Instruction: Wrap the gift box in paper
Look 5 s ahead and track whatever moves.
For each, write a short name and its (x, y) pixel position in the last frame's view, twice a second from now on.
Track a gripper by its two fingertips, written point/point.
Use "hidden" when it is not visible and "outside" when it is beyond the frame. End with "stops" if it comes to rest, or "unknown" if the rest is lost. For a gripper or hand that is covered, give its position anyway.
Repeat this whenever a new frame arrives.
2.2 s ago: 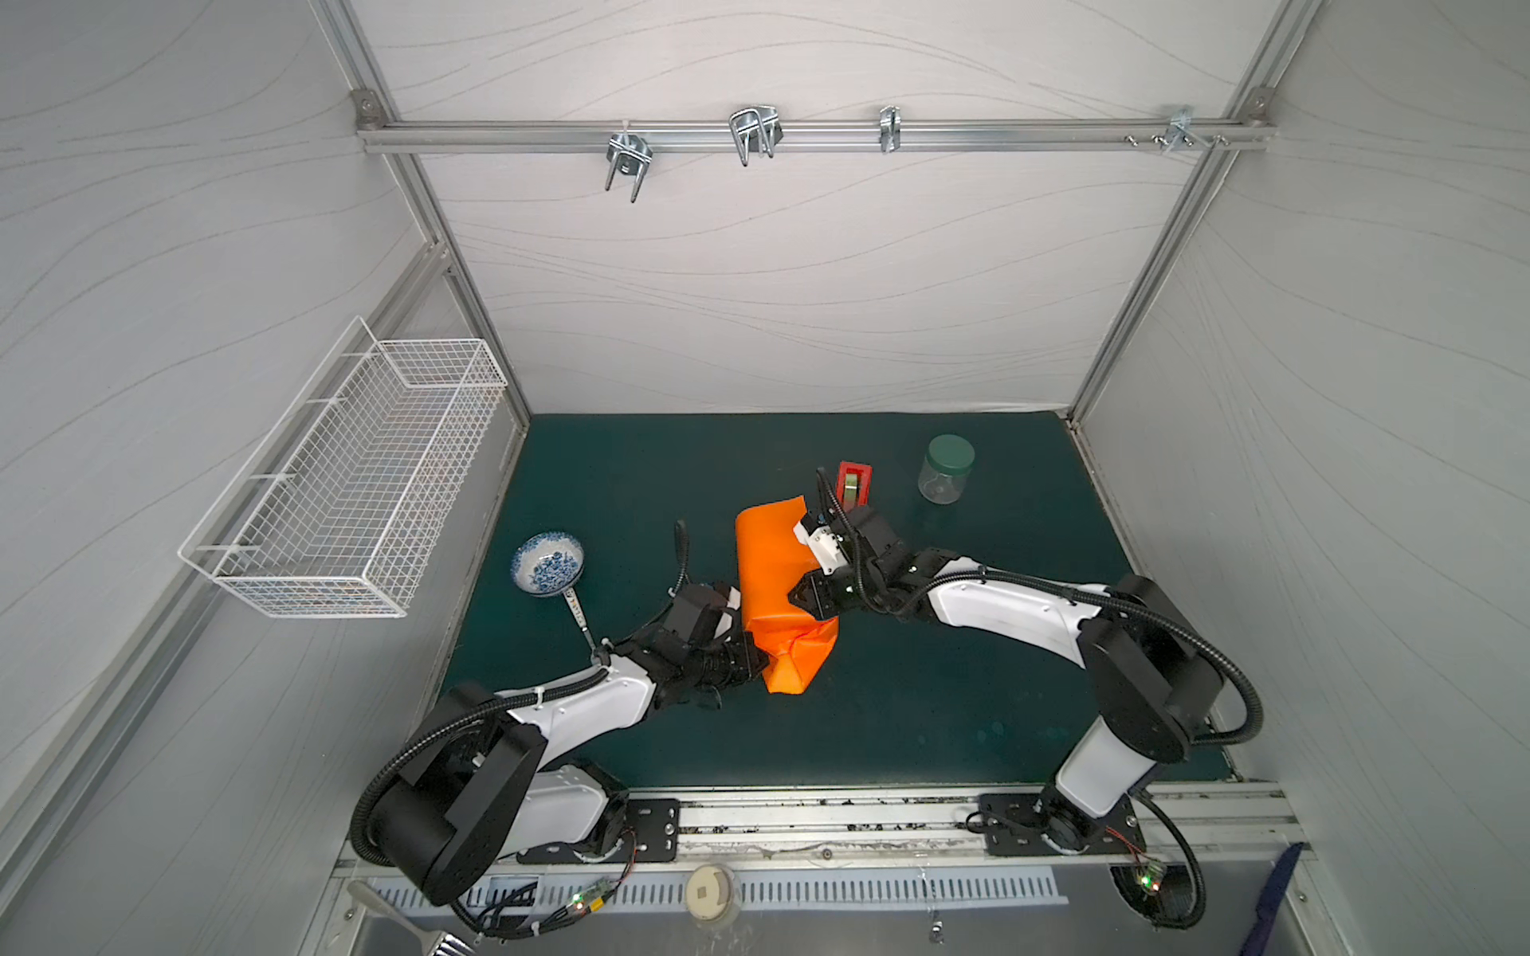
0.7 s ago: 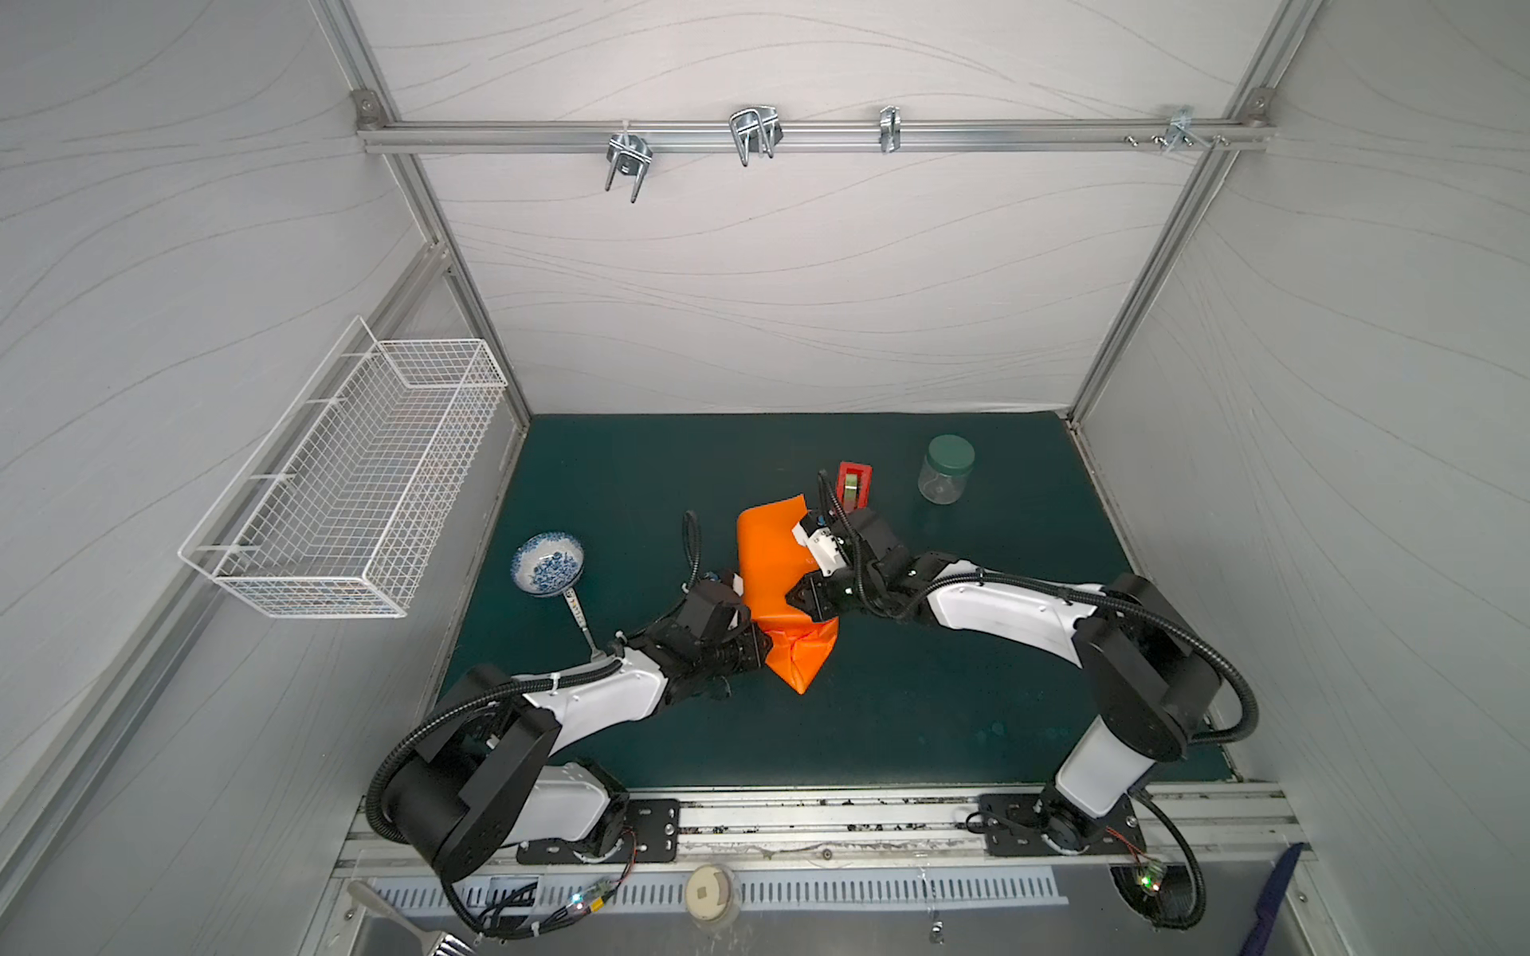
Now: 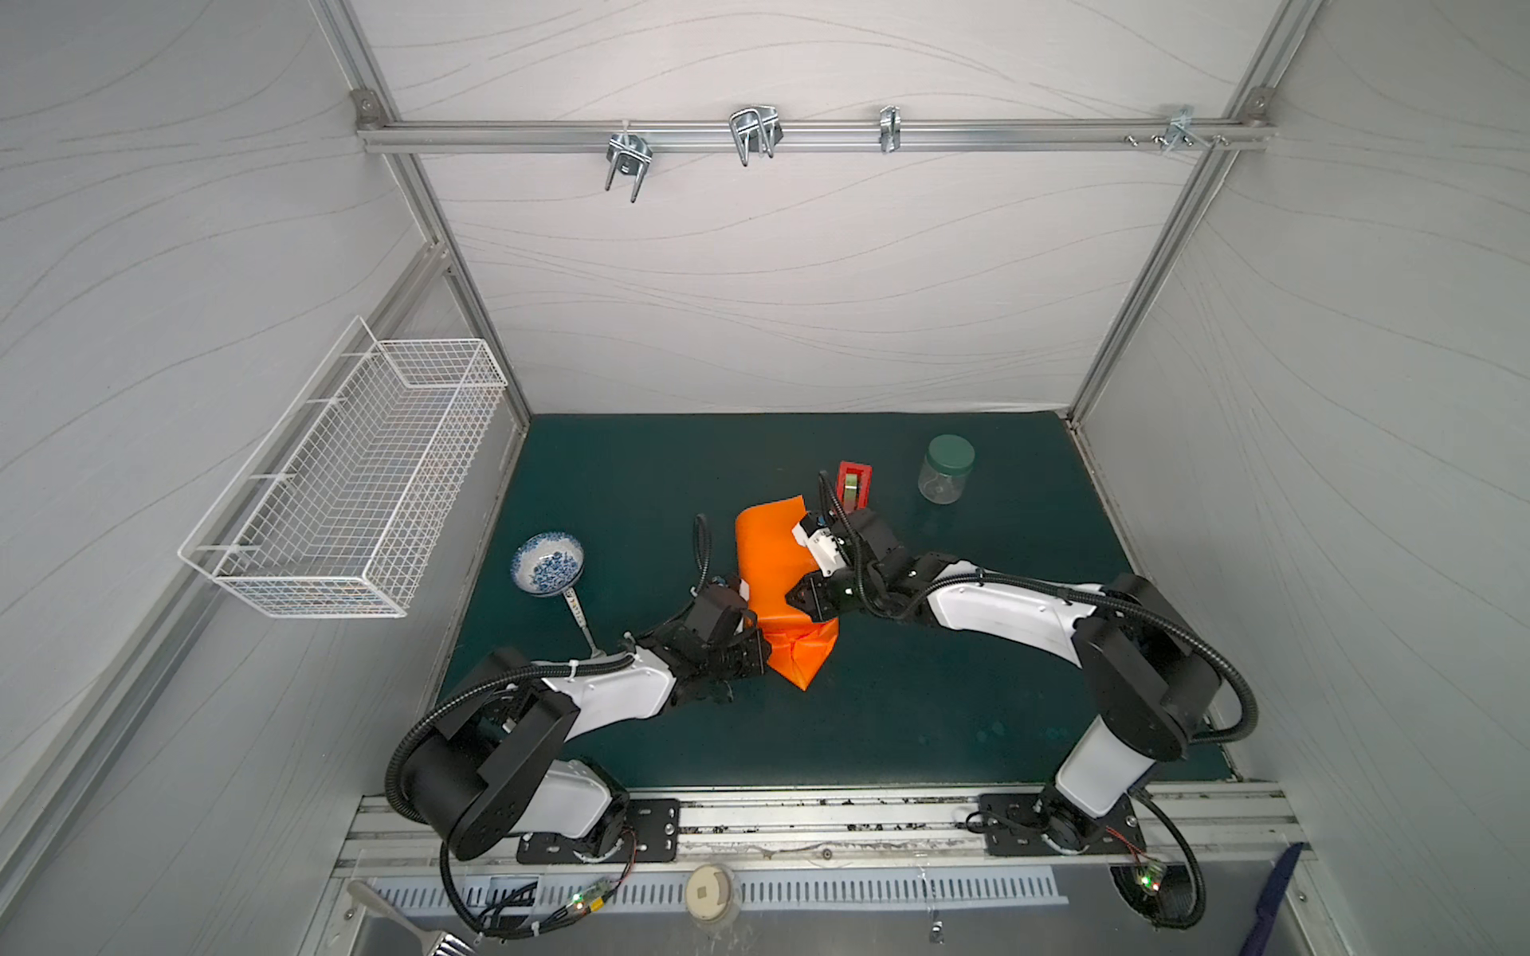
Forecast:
robot's left gripper: (763, 650)/(770, 649) (769, 661)/(771, 661) (779, 671)/(780, 671) (793, 676)/(794, 677) (795, 687)/(796, 688) (778, 667)/(778, 667) (781, 667)/(782, 667) (793, 681)/(794, 682) (794, 697)/(796, 698) (741, 661)/(762, 661) (752, 687)/(776, 689)
robot's right gripper: (785, 597)/(790, 595) (784, 597)/(789, 595) (784, 597)/(789, 595) (785, 597)/(789, 595) (785, 597)/(789, 595) (785, 597)/(789, 595) (785, 597)/(789, 595) (785, 597)/(789, 595) (785, 597)/(789, 595) (786, 583)/(802, 575) (847, 667)/(866, 656)

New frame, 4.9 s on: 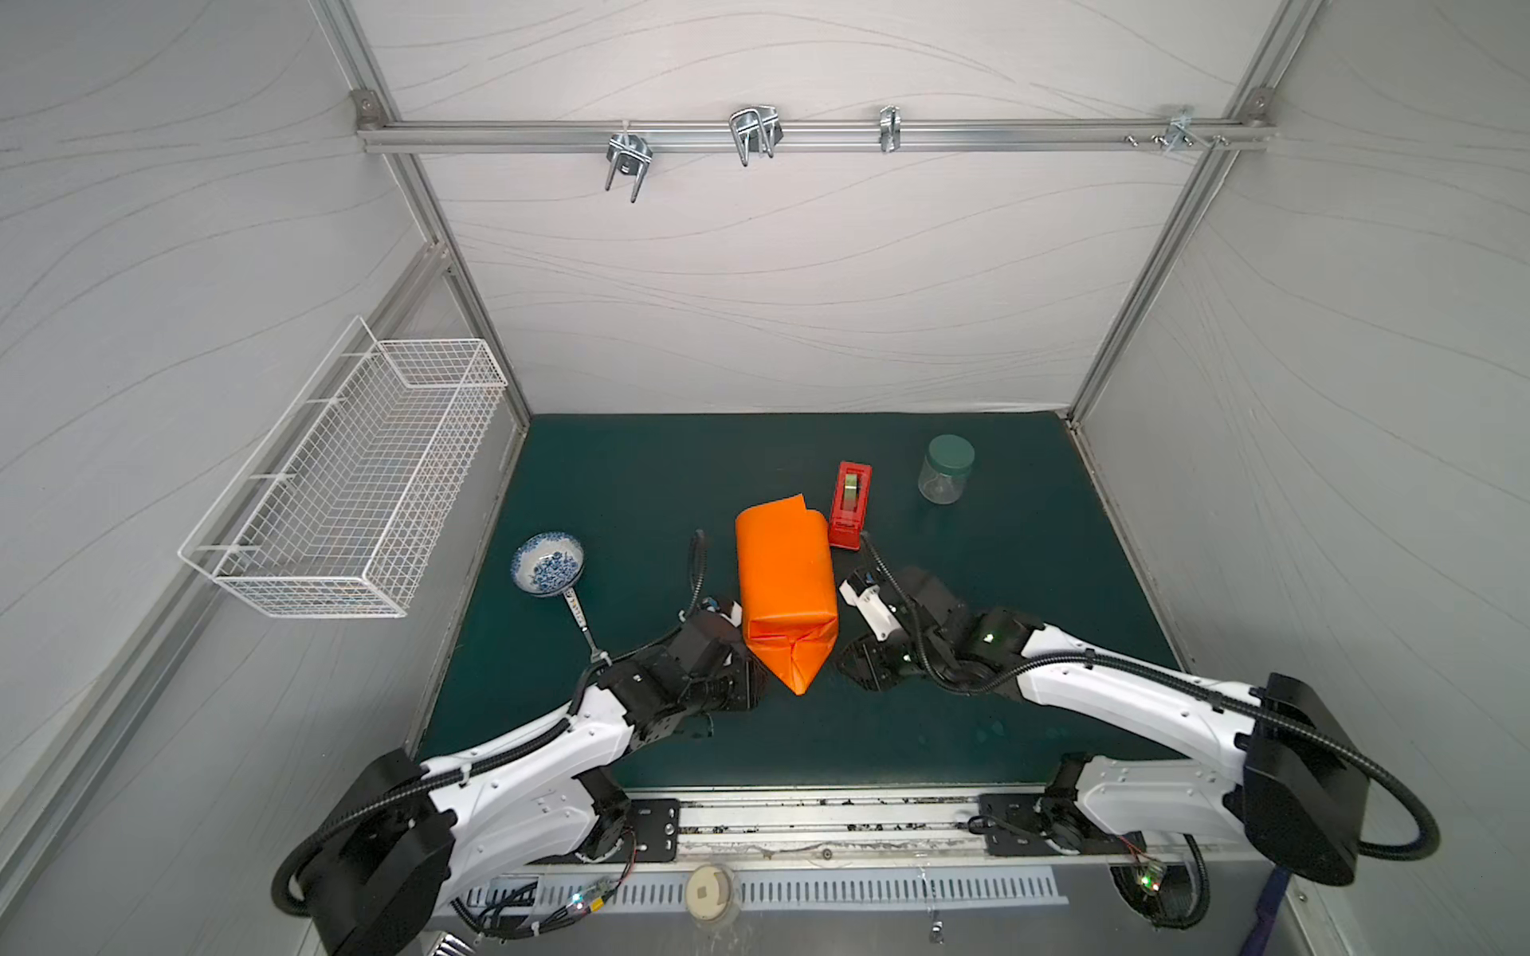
robot's left gripper: (744, 678)/(768, 678) (770, 670)/(794, 683) (799, 674)/(814, 689) (804, 679)/(811, 688) (805, 683)/(809, 688) (807, 681)/(807, 682) (812, 671)/(812, 672) (813, 669)/(814, 669) (813, 667)/(815, 669) (779, 626)/(811, 653) (753, 611)/(788, 668)
robot's right gripper: (835, 658)/(854, 646) (876, 651)/(896, 646) (898, 634)/(917, 632) (905, 630)/(923, 629) (904, 630)/(923, 630) (904, 641)/(922, 641) (859, 690)/(864, 689) (821, 669)/(825, 668) (814, 652)/(816, 652) stops

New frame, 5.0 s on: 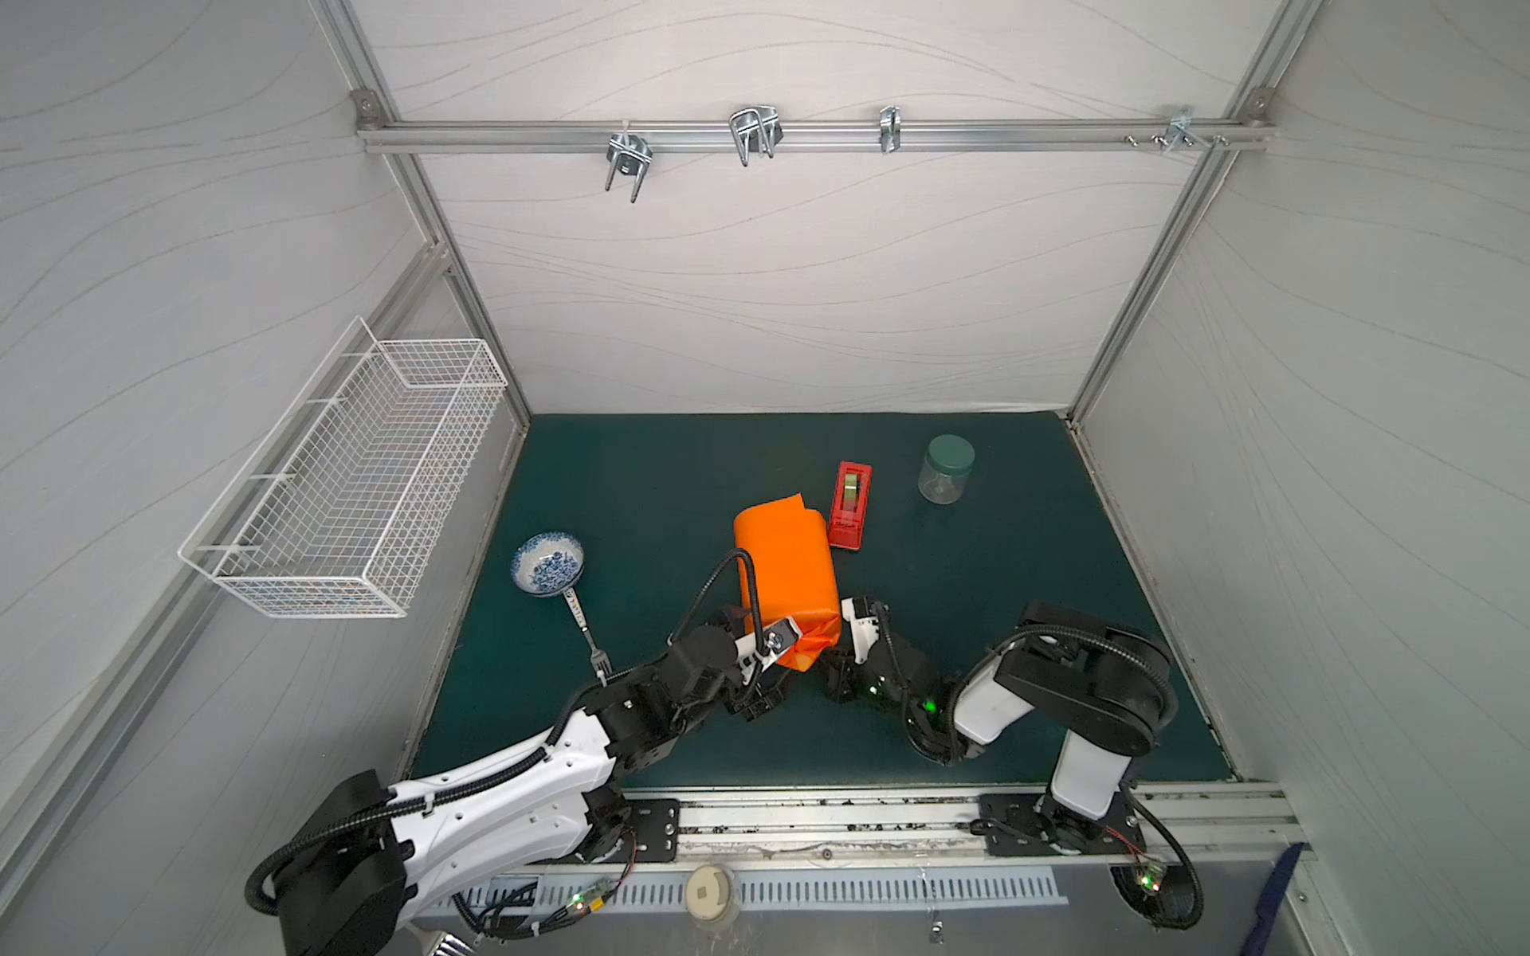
robot's left gripper: (753, 611)/(788, 668) (772, 617)/(788, 679) (778, 616)/(785, 675) (776, 604)/(784, 658) (770, 597)/(781, 646) (770, 594)/(781, 633) (770, 593)/(781, 627) (768, 592)/(783, 636) (771, 587)/(782, 641) (773, 577)/(784, 624) (772, 577)/(784, 620)
robot's right gripper: (816, 648)/(816, 648) (817, 648)/(817, 648) (817, 648)/(817, 648) (816, 648)/(816, 648) (816, 647)/(817, 647) (826, 647)/(842, 643) (816, 631)/(849, 622) stops

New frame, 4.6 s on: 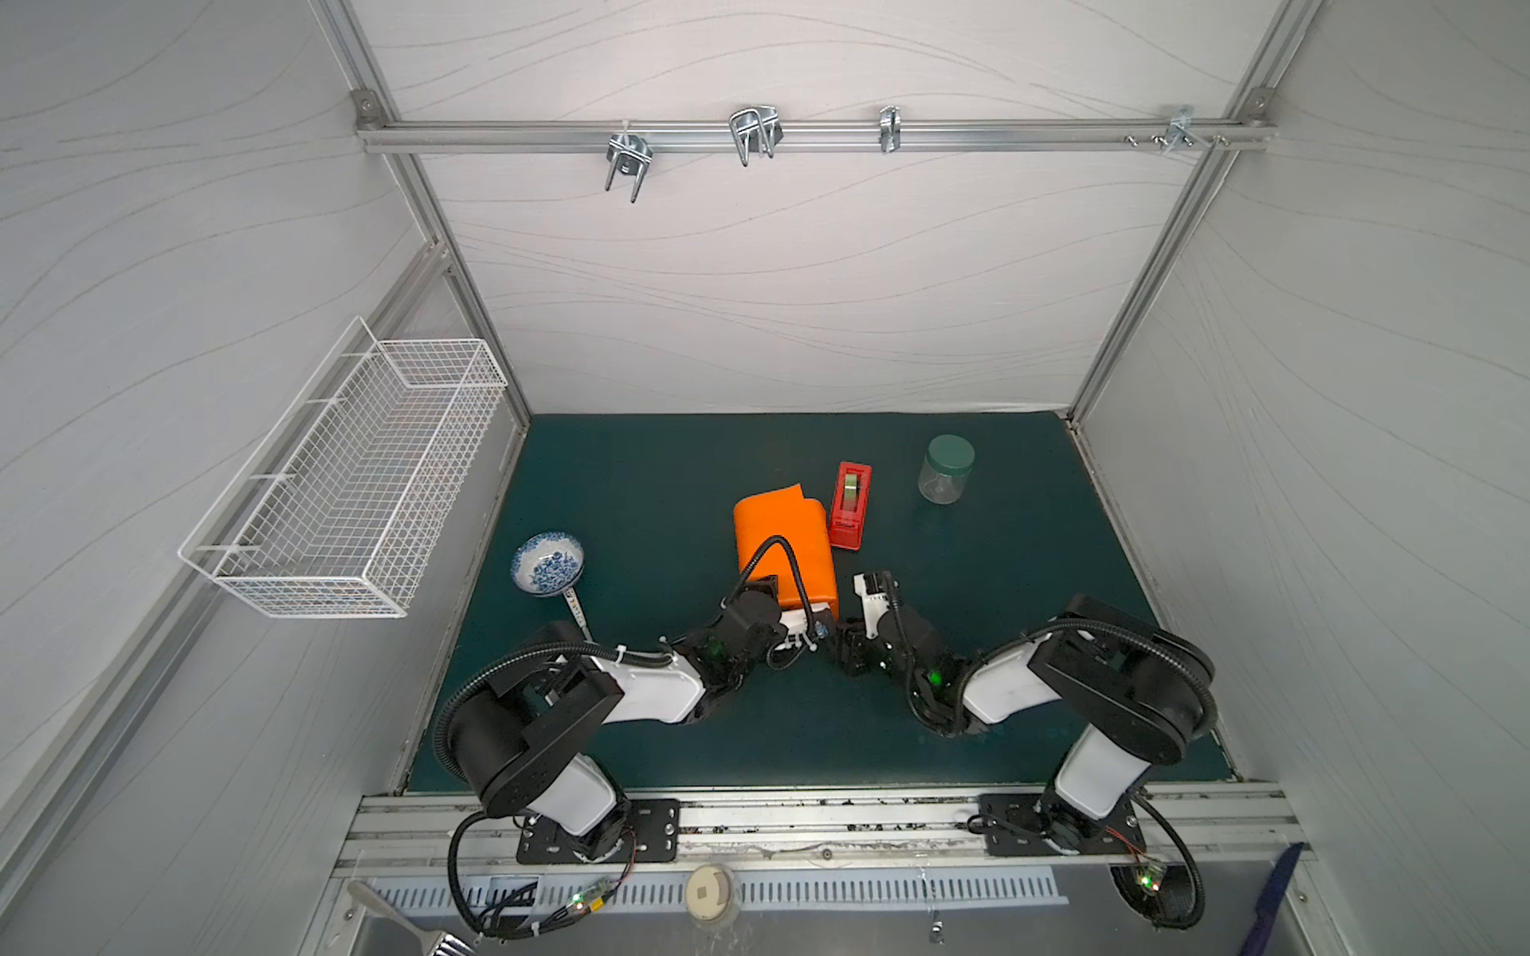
robot's right gripper: (822, 625)/(850, 618) (821, 630)/(849, 622) (827, 632)/(851, 625) (825, 628)/(851, 622) (825, 622)/(850, 615) (822, 622)/(845, 616) (822, 622)/(845, 616) (823, 623)/(848, 617) (828, 622)/(859, 614) (812, 584)/(844, 582) (808, 577)/(841, 578)

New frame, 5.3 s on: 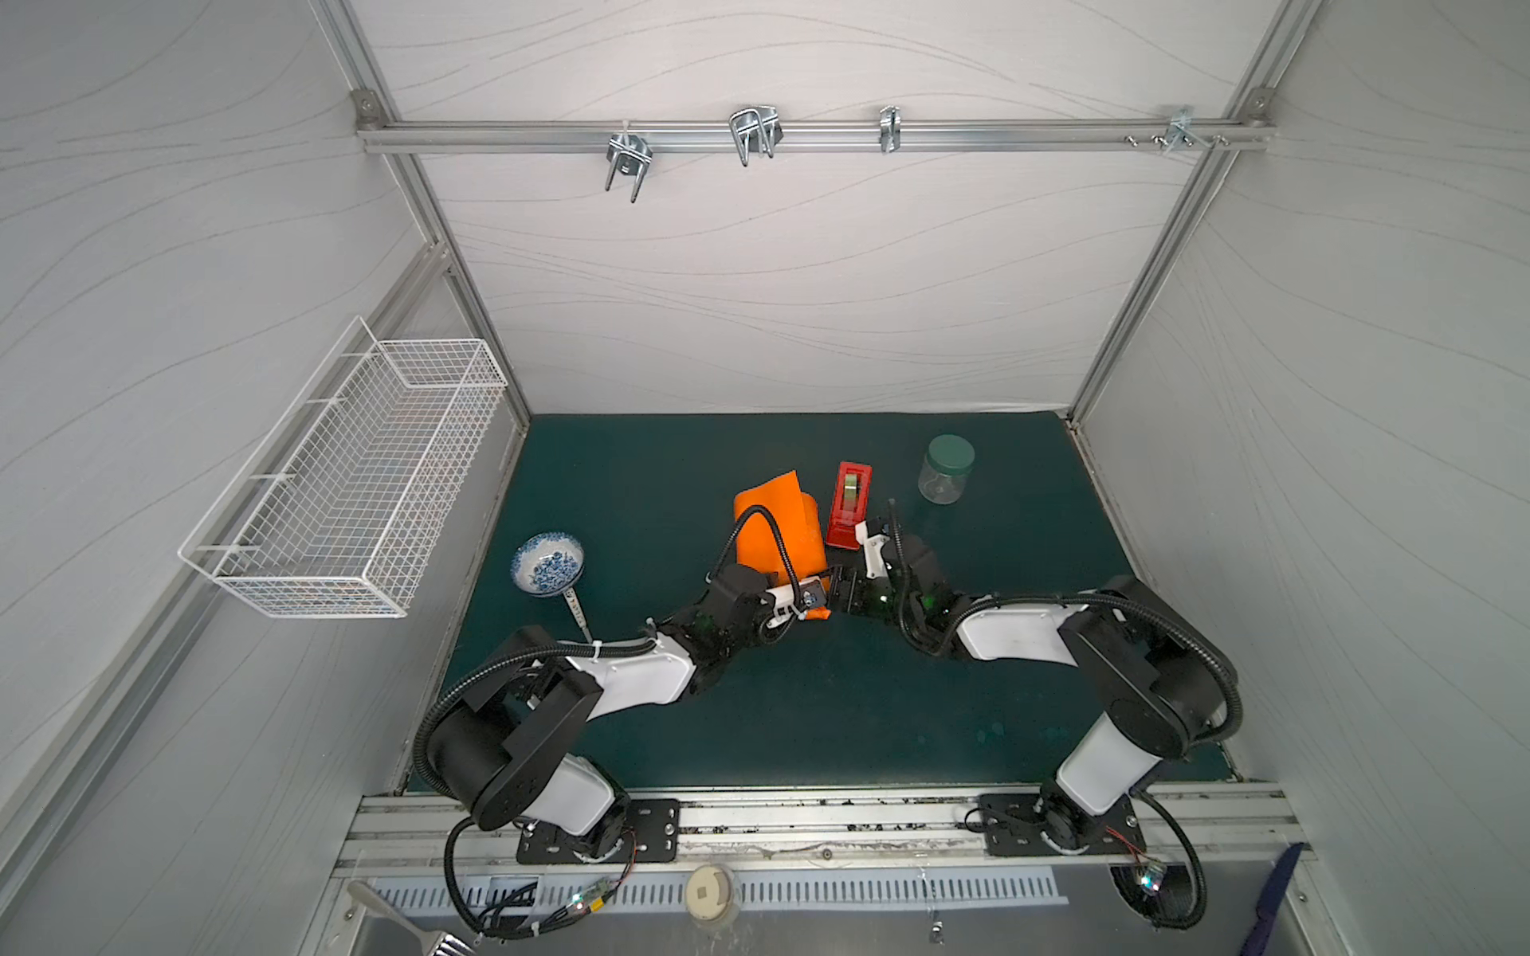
robot's left gripper: (773, 574)/(783, 597) (773, 574)/(783, 597) (773, 574)/(783, 597) (773, 574)/(783, 596) (773, 573)/(783, 598) (772, 572)/(784, 600) (763, 569)/(784, 616) (747, 563)/(785, 604) (734, 615)/(778, 647) (732, 605)/(779, 634) (733, 588)/(778, 613)
robot's right gripper: (810, 578)/(842, 581) (826, 617)/(859, 612) (819, 623)/(840, 616) (821, 618)/(834, 613) stops

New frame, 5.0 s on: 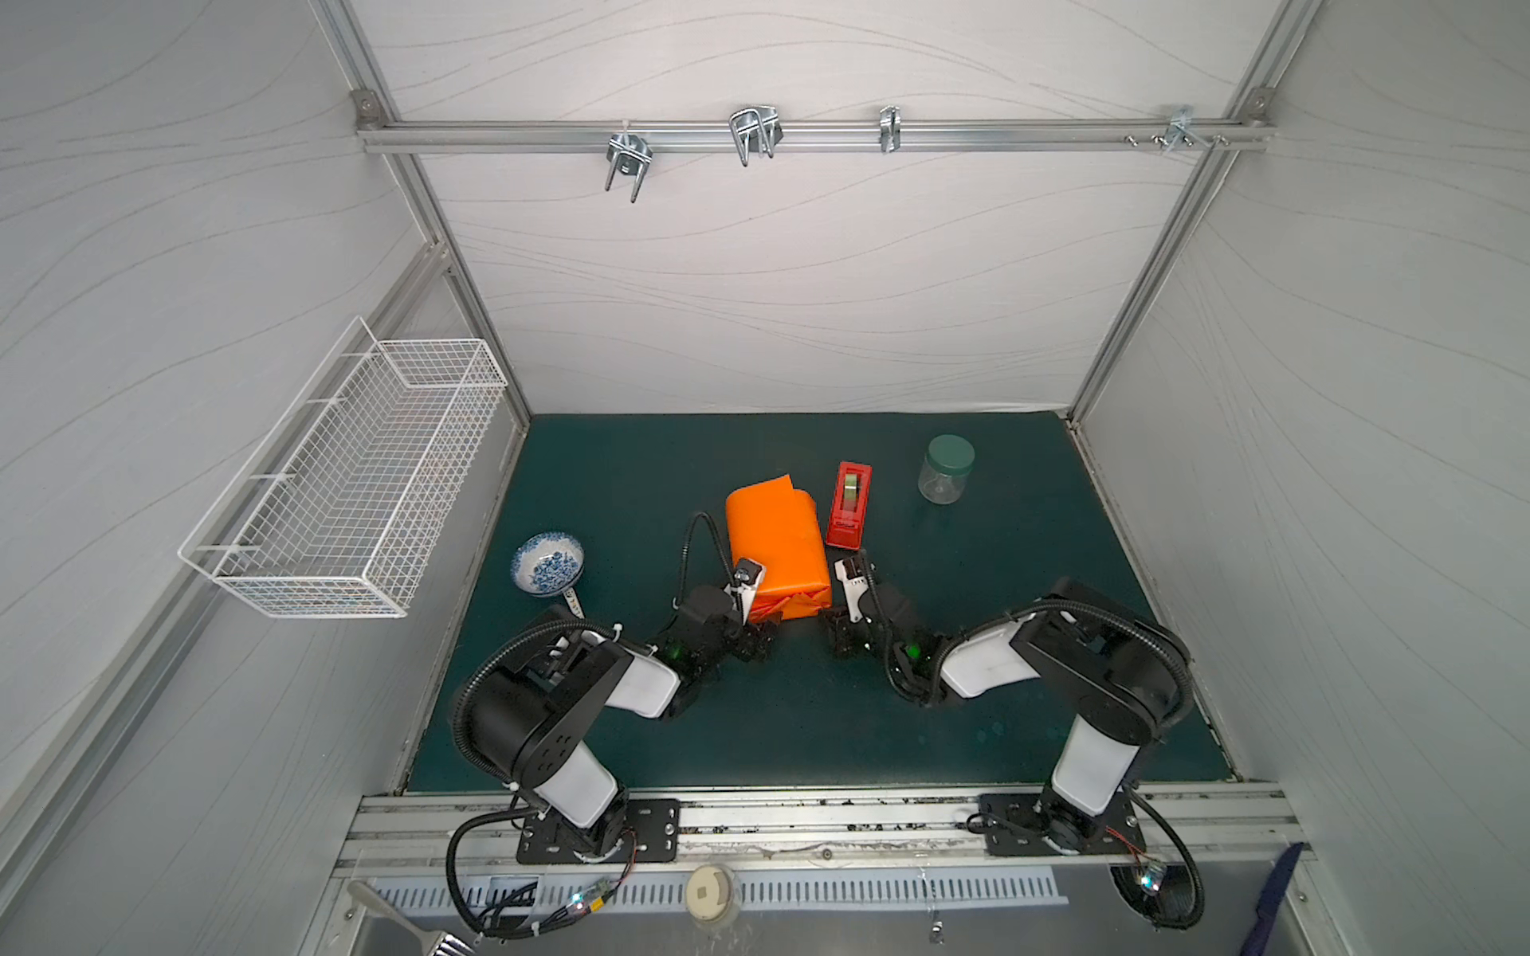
robot's right gripper: (823, 608)/(830, 606) (823, 609)/(831, 606) (827, 612)/(843, 606) (851, 593)/(870, 590) (856, 582)/(880, 579) (867, 559)/(891, 559) (873, 545)/(897, 546) (853, 513)/(867, 517) (844, 514)/(853, 519) (842, 509)/(845, 511) (840, 505)/(840, 505)

